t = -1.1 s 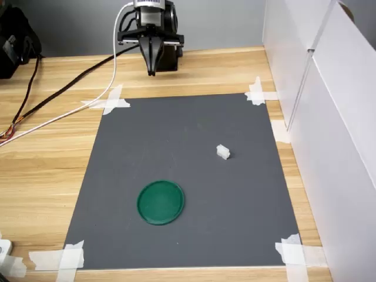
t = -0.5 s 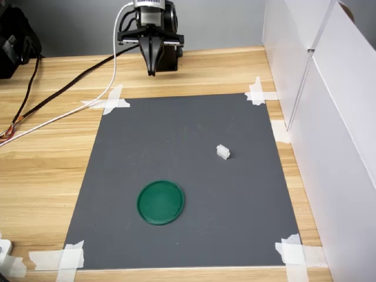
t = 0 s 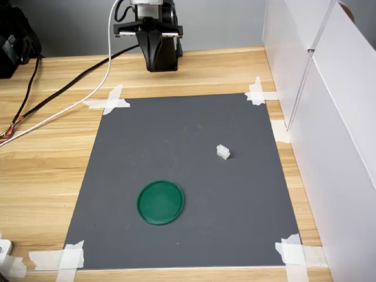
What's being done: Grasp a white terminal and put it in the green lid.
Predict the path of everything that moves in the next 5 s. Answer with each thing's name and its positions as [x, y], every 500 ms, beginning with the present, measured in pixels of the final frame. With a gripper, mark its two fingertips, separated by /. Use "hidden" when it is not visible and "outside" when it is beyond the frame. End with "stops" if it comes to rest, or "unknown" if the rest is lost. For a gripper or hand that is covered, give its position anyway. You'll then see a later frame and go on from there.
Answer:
white terminal connector: [223, 152] [223, 152] [223, 152] [223, 152] [223, 152] [223, 152] [223, 152] [224, 152] [216, 150] [171, 152] [156, 170]
gripper: [152, 73]/[152, 73] [147, 72]/[147, 72] [152, 101]/[152, 101] [205, 102]/[205, 102] [211, 105]/[204, 115] [228, 110]/[212, 134] [227, 127]/[216, 152] [224, 138]/[215, 160] [219, 145]/[217, 149] [175, 148]/[171, 151] [144, 166]/[139, 170]

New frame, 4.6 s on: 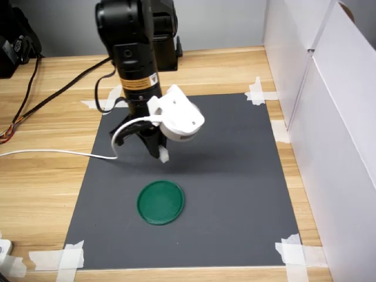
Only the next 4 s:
white terminal connector: [162, 153] [155, 175] [152, 189] [155, 192] [157, 195] stops
gripper: [160, 150]/[156, 153] [143, 173]/[138, 176] [153, 183]/[149, 187] [161, 180]/[142, 197] [159, 165]/[131, 179] [129, 78]/[129, 78] [133, 15]/[133, 15] [152, 53]/[152, 53] [148, 62]/[148, 62]

